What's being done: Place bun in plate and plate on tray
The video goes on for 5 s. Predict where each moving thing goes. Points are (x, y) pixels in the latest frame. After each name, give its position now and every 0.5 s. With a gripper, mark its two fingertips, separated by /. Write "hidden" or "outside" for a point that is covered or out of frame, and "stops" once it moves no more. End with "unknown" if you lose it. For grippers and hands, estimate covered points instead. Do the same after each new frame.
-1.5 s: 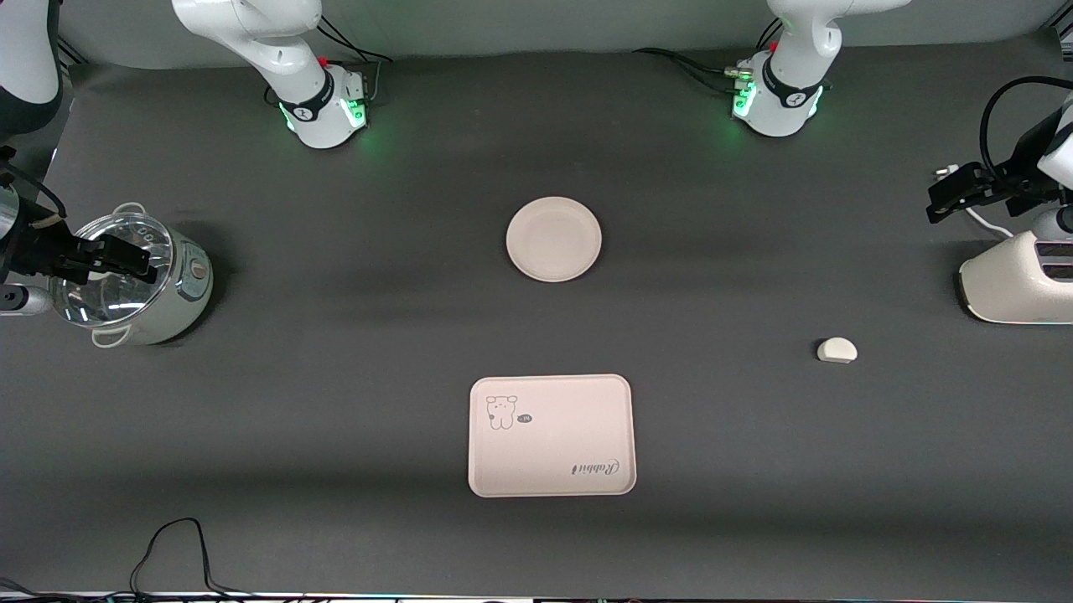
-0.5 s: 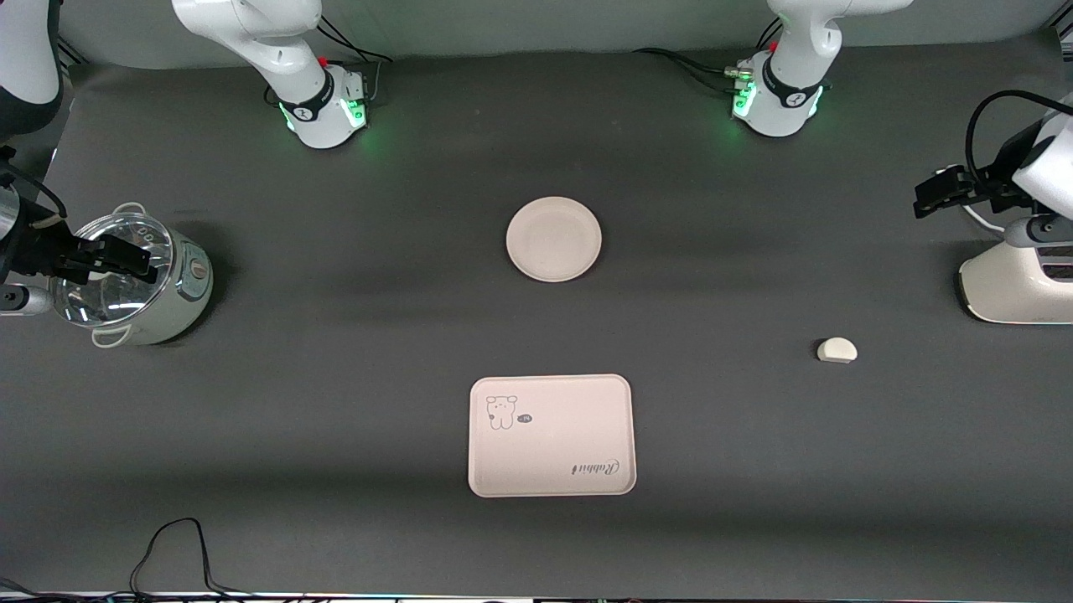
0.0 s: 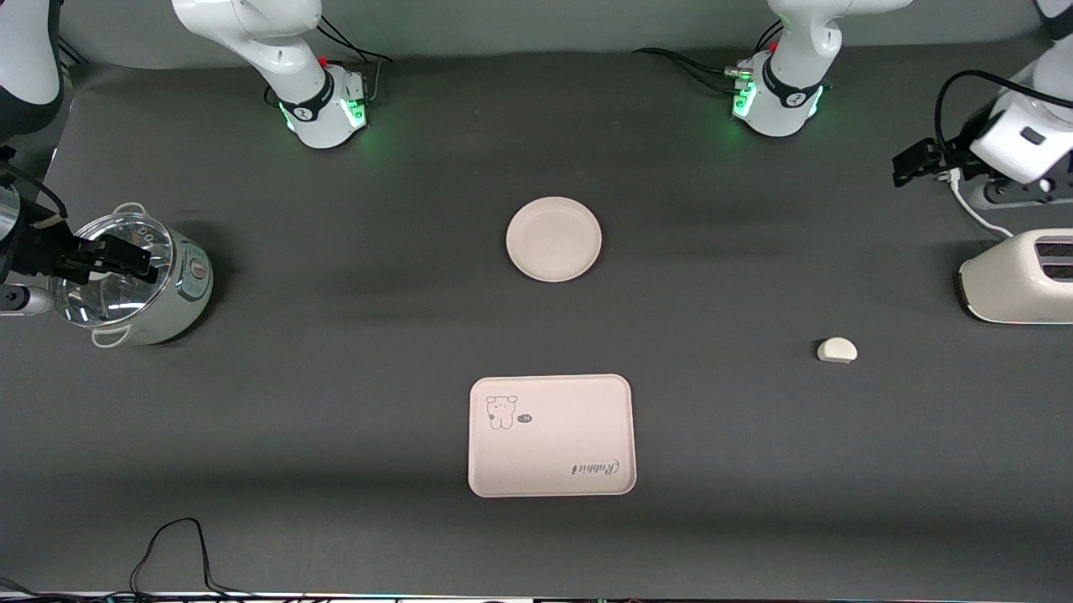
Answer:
small white bun: (837, 350) (837, 350) (837, 350) (837, 350) (837, 350) (837, 350) (837, 350) (864, 318) (903, 261) hidden hidden
robot's left gripper: (898, 181)/(963, 174) (865, 195)/(922, 190) (845, 270)/(896, 265) (829, 316)/(875, 311) (825, 344)/(870, 339) (820, 354)/(862, 346) (821, 352)/(850, 346) (840, 326)/(869, 320) (893, 258)/(929, 250) (789, 226)/(828, 218) (607, 222)/(642, 212)

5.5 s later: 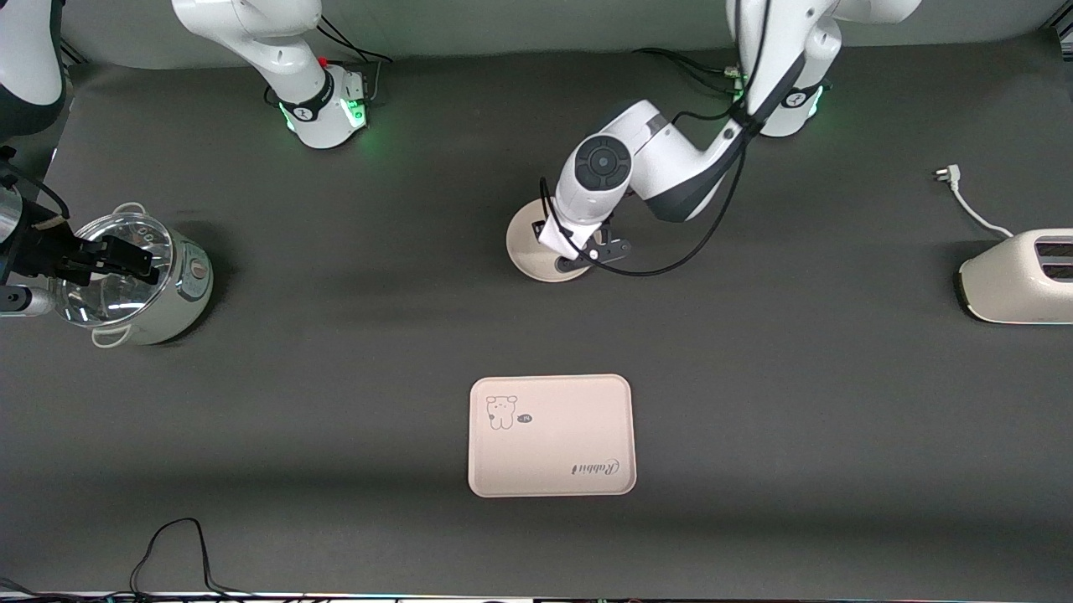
robot's left gripper: (549, 237)/(579, 229) (547, 245)/(574, 234) (545, 254)/(583, 236) (655, 262)/(701, 236) (840, 279)/(898, 264) (931, 254)/(999, 245) (959, 243)/(1031, 236) (940, 227)/(1014, 219) (943, 226)/(1018, 217) (934, 219)/(1009, 210) (931, 219)/(1003, 210)
robot's right gripper: (91, 279)/(154, 278) (91, 279)/(154, 278) (91, 279)/(154, 278) (126, 271)/(189, 265) (252, 216)/(312, 202) (407, 163)/(465, 151) (450, 145)/(505, 133) (457, 176)/(506, 168) (468, 208)/(512, 202) (488, 228)/(528, 224) (489, 242)/(528, 239)

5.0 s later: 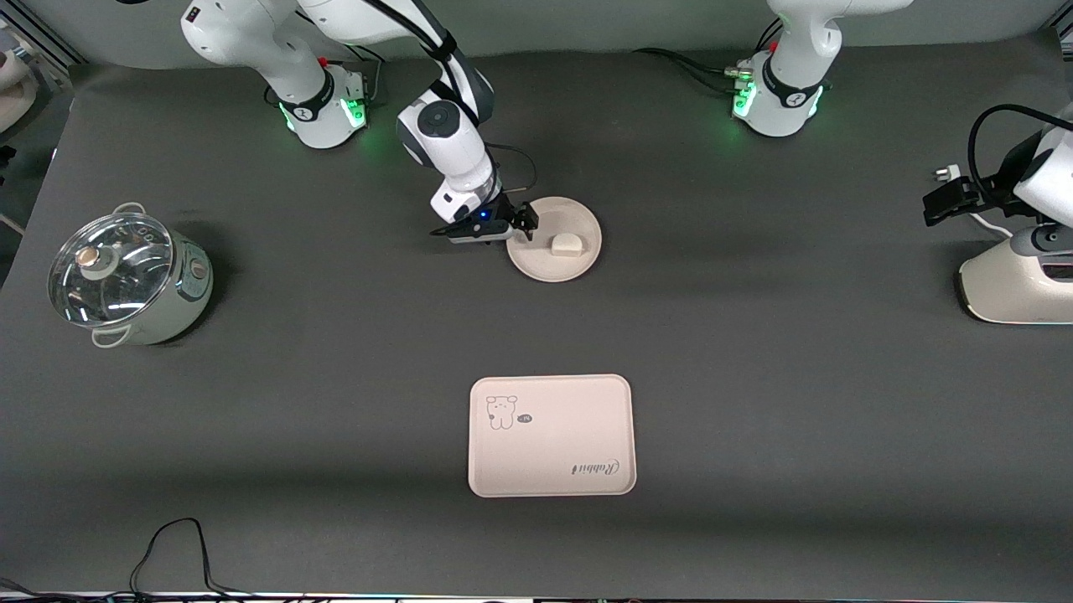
small white bun: (567, 245) (567, 245) (567, 245) (572, 258) (565, 263) (555, 283) (561, 374) (567, 420) (568, 442) stops
round cream plate: (553, 240) (553, 240) (553, 240) (557, 249) (549, 253) (538, 272) (546, 359) (553, 405) (557, 429) stops
robot's left gripper: (931, 219)/(1003, 210) (929, 219)/(1002, 211) (920, 219)/(993, 212) (921, 214)/(994, 207) (922, 213)/(995, 207) (923, 213)/(996, 207) (923, 213)/(996, 207) (926, 216)/(1000, 209) (929, 224)/(1004, 218) (928, 225)/(1002, 219) (907, 205)/(977, 200)
robot's right gripper: (489, 242)/(528, 238) (495, 246)/(522, 244) (505, 246)/(514, 246) (509, 248)/(511, 247) (499, 248)/(501, 248) (484, 264)/(486, 264) (492, 354)/(494, 354) (501, 404)/(503, 404) (505, 415)/(507, 415) (496, 414)/(519, 420) (440, 368)/(487, 381)

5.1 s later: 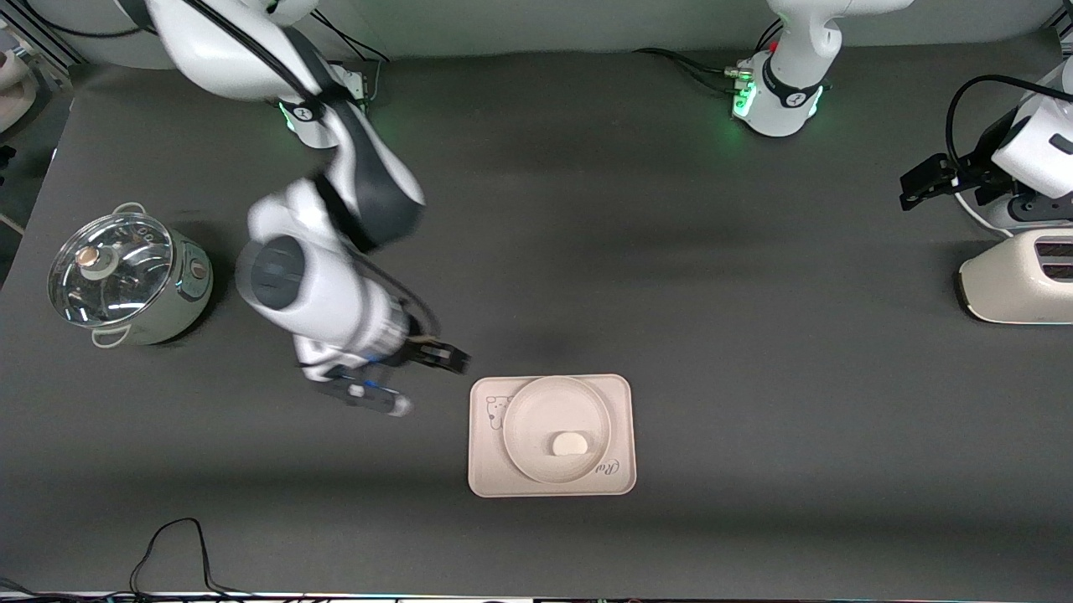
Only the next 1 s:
robot's right gripper: (405, 353)/(454, 367) (216, 282)/(274, 282) (116, 263)/(177, 258)

